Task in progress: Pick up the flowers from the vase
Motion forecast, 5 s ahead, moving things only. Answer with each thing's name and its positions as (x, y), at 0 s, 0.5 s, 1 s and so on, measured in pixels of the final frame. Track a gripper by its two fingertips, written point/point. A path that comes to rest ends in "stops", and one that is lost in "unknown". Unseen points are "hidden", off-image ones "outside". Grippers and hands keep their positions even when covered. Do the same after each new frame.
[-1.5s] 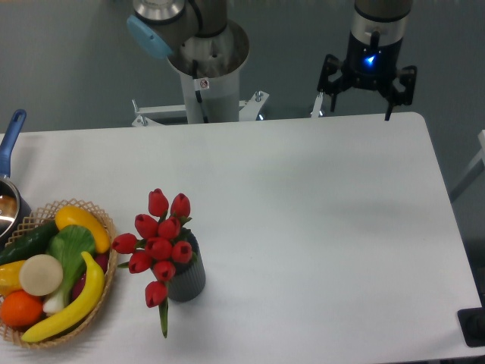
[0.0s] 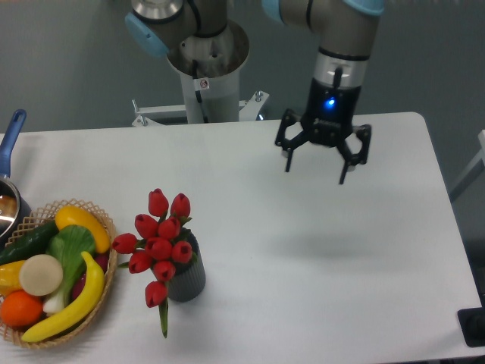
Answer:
red tulip bouquet: (158, 246) (158, 246) (158, 246) (158, 246) (158, 246) (156, 246) (149, 247) (149, 246) (147, 241) (142, 226) (138, 212)
gripper: (340, 180)/(291, 169) (278, 213)/(234, 191) (238, 227)/(198, 198) (214, 243)/(177, 212) (197, 259)/(163, 225) (187, 260)/(154, 225) (175, 257)/(158, 238) (177, 255)/(160, 238) (172, 251)/(154, 233) (170, 237)/(153, 220) (166, 221)/(151, 208)

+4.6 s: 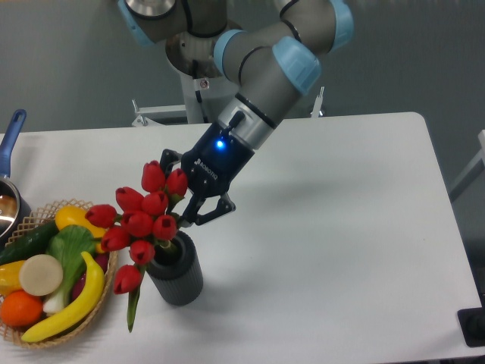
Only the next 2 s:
red tulip bouquet: (141, 224) (138, 210) (150, 195) (179, 178) (267, 168)
gripper: (170, 235)/(153, 219) (165, 220)/(151, 207) (159, 206)/(147, 195) (170, 193)/(157, 182) (269, 183)/(254, 174)

